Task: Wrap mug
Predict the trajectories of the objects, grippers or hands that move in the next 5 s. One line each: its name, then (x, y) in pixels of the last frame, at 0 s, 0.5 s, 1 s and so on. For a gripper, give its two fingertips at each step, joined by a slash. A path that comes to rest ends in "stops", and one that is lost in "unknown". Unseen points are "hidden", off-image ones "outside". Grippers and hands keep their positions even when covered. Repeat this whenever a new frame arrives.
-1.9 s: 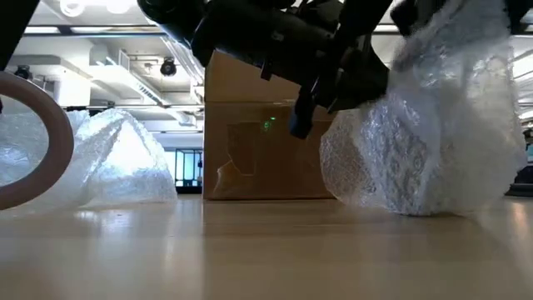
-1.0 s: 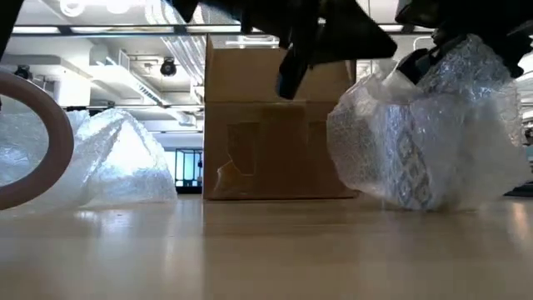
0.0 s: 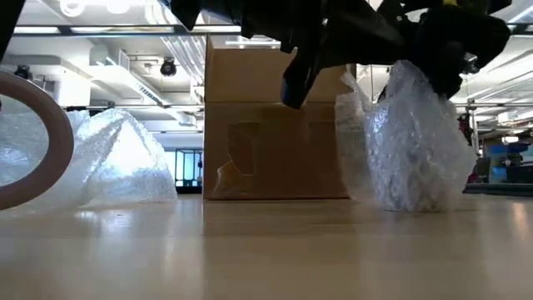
diamond-patterned mug: (415, 157) (415, 157) (415, 157) (415, 157) (412, 156) (391, 156) (388, 155) (389, 155) (393, 155) stops
small-bubble wrap sheet: (406, 143) (406, 146) (407, 149) (408, 152) (405, 151) (384, 150) (379, 148) (380, 148) (387, 145) (390, 144) (393, 143)
left gripper: (418, 53)/(413, 62) (415, 68)/(409, 76) (411, 83)/(405, 91) (408, 98)/(401, 105) (403, 91)/(396, 99) (373, 80)/(368, 89) (368, 77)/(360, 87) (365, 89)/(355, 99) (368, 89)/(358, 99) (325, 103)/(316, 112) (298, 110)/(291, 118)
right gripper: (433, 108)/(443, 107) (425, 107)/(435, 106) (418, 106)/(428, 105) (410, 104)/(420, 104) (416, 132)/(427, 132) (399, 122)/(410, 122) (390, 108)/(402, 108) (368, 99)/(380, 99) (397, 113)/(410, 113) (404, 117)/(416, 117) (404, 117)/(416, 117)

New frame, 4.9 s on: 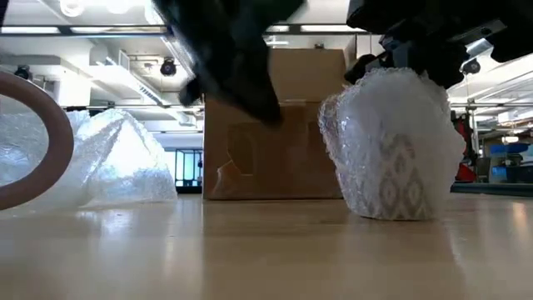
diamond-patterned mug: (396, 155) (397, 155) (400, 155) (403, 152) (406, 154) stops
small-bubble wrap sheet: (391, 143) (400, 143) (402, 143) (405, 142) (410, 142) (412, 142) (414, 141) (414, 142) (412, 141) (411, 140) (408, 148)
left gripper: (281, 118)/(275, 125) (366, 78)/(358, 88) (375, 87)/(363, 102) (375, 88)/(365, 102) (372, 87)/(362, 98) (365, 81)/(358, 90) (364, 79)/(357, 89) (359, 86)/(353, 96) (354, 96)/(349, 104) stops
right gripper: (404, 117)/(416, 117) (404, 117)/(416, 117) (398, 93)/(410, 93) (404, 112)/(416, 112) (406, 110)/(418, 110) (400, 93)/(411, 93) (376, 64)/(384, 68) (389, 90)/(399, 92) (394, 65)/(403, 67) (396, 58)/(405, 60) (408, 125)/(420, 125)

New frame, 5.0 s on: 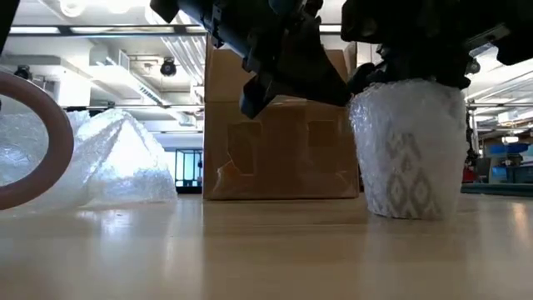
diamond-patterned mug: (408, 154) (408, 154) (408, 154) (425, 140) (396, 4) hidden hidden hidden hidden hidden hidden
small-bubble wrap sheet: (408, 148) (406, 141) (406, 141) (421, 133) (400, 13) hidden hidden hidden hidden hidden hidden
left gripper: (352, 98)/(347, 106) (352, 98)/(347, 106) (352, 98)/(347, 106) (351, 97)/(346, 105) (352, 94)/(346, 103) (357, 87)/(351, 97) (357, 87)/(351, 97) (357, 87)/(351, 97) (357, 87)/(351, 97) (357, 87)/(351, 97) (326, 122)/(320, 129)
right gripper: (408, 125)/(420, 125) (403, 27)/(410, 29) (433, 80)/(471, 72) (421, 150)/(470, 163) outside outside outside outside outside outside outside

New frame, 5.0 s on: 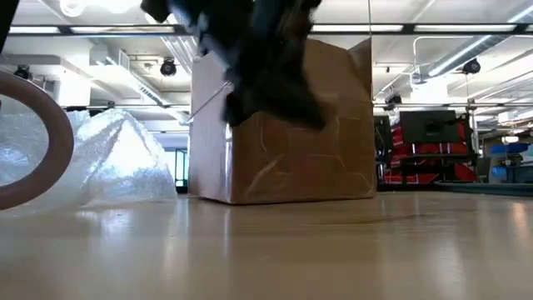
left gripper: (326, 122)/(320, 129) (277, 155)/(270, 160) (281, 144)/(274, 148) outside outside outside outside outside outside outside outside
right gripper: outside outside outside outside outside outside outside outside outside (175, 77)/(181, 85) (89, 53)/(107, 117)

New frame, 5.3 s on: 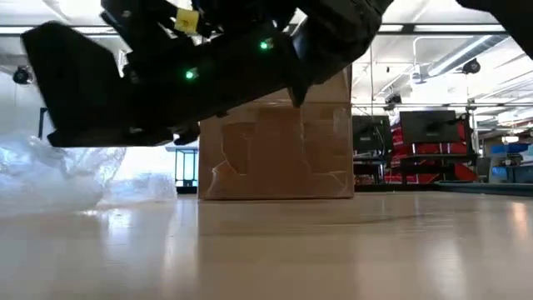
pink ribbed mug: hidden hidden hidden (58, 67) (85, 95) (123, 121) (130, 62) (160, 58) (190, 65) (205, 61) (211, 61)
large-bubble wrap sheet: (82, 169) (92, 166) (121, 182) (137, 195) (152, 205) (182, 214) (239, 201) (250, 196) (250, 194) (256, 194) (278, 185)
left gripper: outside outside outside outside outside (114, 113)/(97, 114) (120, 50)/(89, 68) (146, 42)/(112, 65) (173, 47)/(141, 73) (186, 46)/(155, 79) (192, 40)/(155, 71)
right gripper: (25, 35)/(52, 142) (153, 158)/(166, 192) (300, 173)/(310, 174) (303, 78)/(310, 86) (272, 124)/(286, 135) (309, 243)/(334, 249) (433, 215)/(449, 219) outside outside (483, 227)/(505, 228) outside

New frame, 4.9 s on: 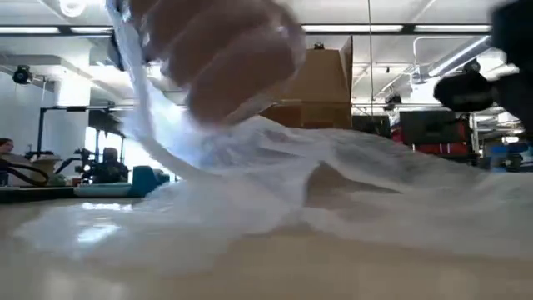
pink ribbed mug: (215, 48) (194, 112) (158, 132) (152, 103) (171, 50) (182, 18) hidden hidden hidden hidden (213, 67)
large-bubble wrap sheet: (279, 185) (272, 187) (290, 182) (296, 180) (291, 181) (286, 175) (283, 160) (280, 144) (286, 137) (306, 147) (329, 163)
left gripper: (196, 29)/(158, 62) (175, 85)/(141, 104) (150, 118)/(126, 125) (148, 95)/(125, 103) (162, 38)/(133, 54) (171, 4)/(137, 25) outside outside outside outside (204, 54)/(177, 67)
right gripper: outside (481, 190)/(491, 188) outside outside outside outside outside (307, 54)/(312, 59) (301, 74)/(306, 79) (295, 67)/(300, 72) (291, 32)/(297, 39)

